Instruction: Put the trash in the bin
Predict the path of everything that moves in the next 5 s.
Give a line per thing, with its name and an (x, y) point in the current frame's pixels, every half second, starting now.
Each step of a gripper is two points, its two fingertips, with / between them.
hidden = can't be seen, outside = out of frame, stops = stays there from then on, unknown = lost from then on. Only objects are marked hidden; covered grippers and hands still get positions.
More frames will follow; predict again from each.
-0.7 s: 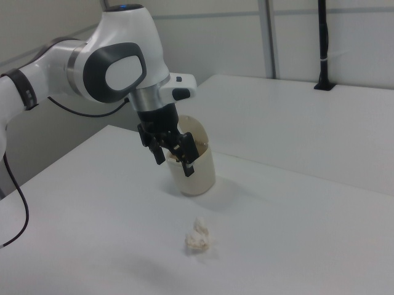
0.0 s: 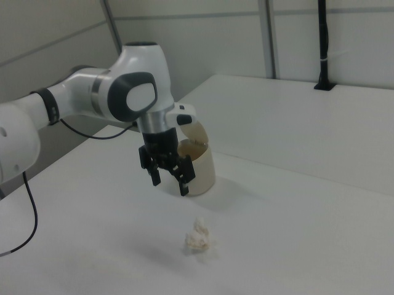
crumpled white tissue: (198, 237) (198, 237) (199, 237) (204, 242) (200, 247) (196, 252) (196, 251) (198, 250) (199, 248) (198, 193) (198, 149)
gripper: (185, 194)/(159, 185) (196, 220)/(172, 211) (209, 235)/(187, 228) (215, 241)/(204, 239) (210, 230)/(210, 230) (209, 229)/(198, 226) (203, 239)/(179, 233) (193, 243)/(179, 240) (189, 238)/(188, 238) (199, 186)/(198, 186) (186, 145)/(186, 145)

